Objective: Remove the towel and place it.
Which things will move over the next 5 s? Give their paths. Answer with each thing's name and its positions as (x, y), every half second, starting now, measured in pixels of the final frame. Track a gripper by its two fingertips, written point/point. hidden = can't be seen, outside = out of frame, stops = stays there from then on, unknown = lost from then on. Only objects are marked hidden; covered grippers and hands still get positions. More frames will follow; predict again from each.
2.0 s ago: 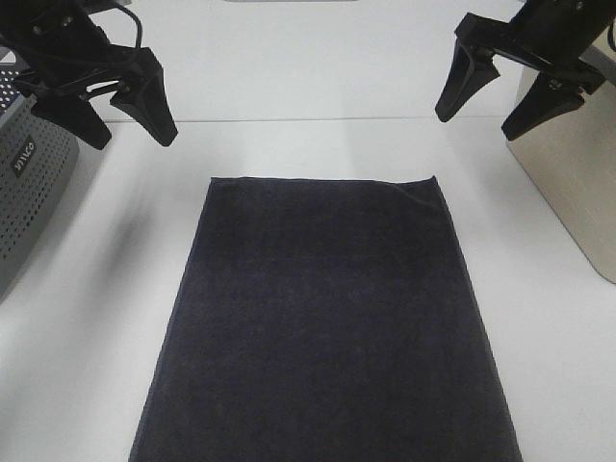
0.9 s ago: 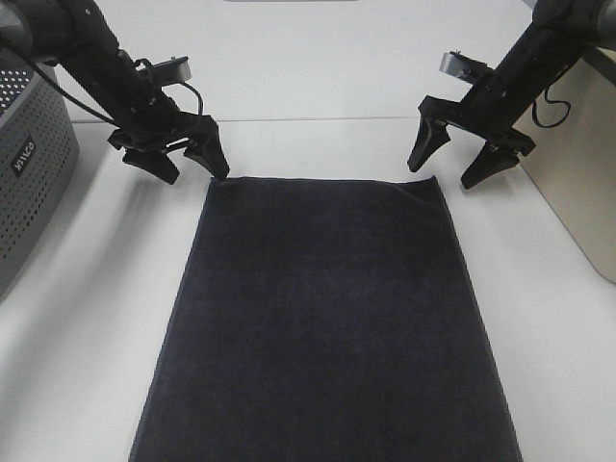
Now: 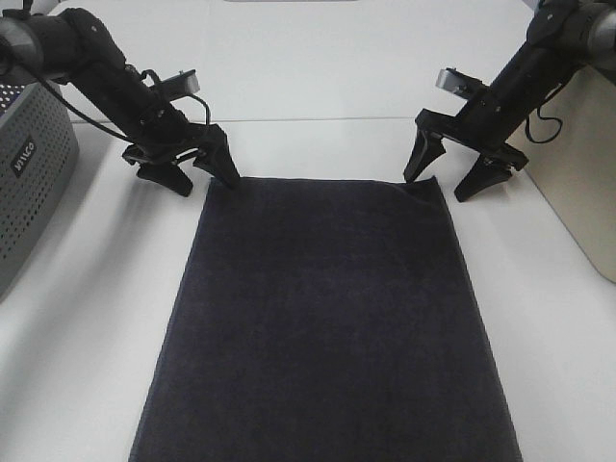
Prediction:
dark navy towel: (324, 333) (324, 333) (325, 334) (325, 329) (323, 309) (317, 297) (316, 298) (316, 300) (315, 303) stops
left gripper: (187, 194)/(235, 187) (220, 200)/(265, 193) (235, 203)/(258, 199) (247, 194)/(253, 192) (244, 136)/(251, 134) (244, 99)/(252, 96) (244, 103)/(252, 101) (243, 115)/(250, 112) (241, 121)/(250, 117) (239, 121)/(251, 117) (236, 123)/(250, 119)
right gripper: (409, 181)/(460, 200) (393, 191)/(439, 202) (401, 196)/(424, 202) (406, 186)/(412, 187) (400, 122)/(406, 124) (392, 94)/(398, 96) (389, 99)/(396, 102) (386, 108)/(392, 110) (382, 112)/(391, 115) (380, 112)/(392, 115) (382, 108)/(397, 112)

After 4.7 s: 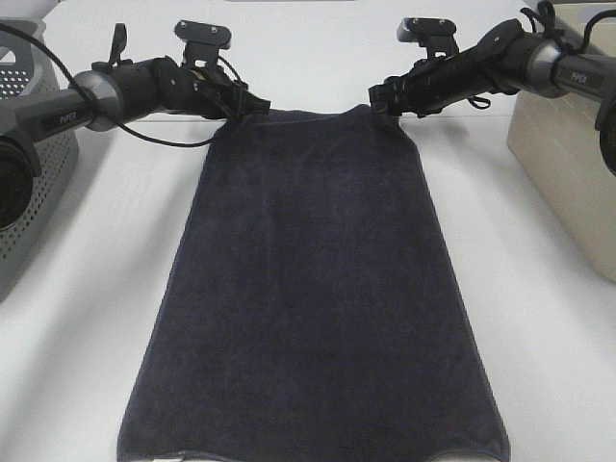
right gripper: (378, 112)/(393, 115) (385, 105)/(401, 109) (387, 106)/(402, 111) (385, 114)/(399, 120) (383, 123)/(398, 130) (384, 126)/(401, 133) (390, 126)/(406, 132) (388, 93)/(406, 98) outside outside outside

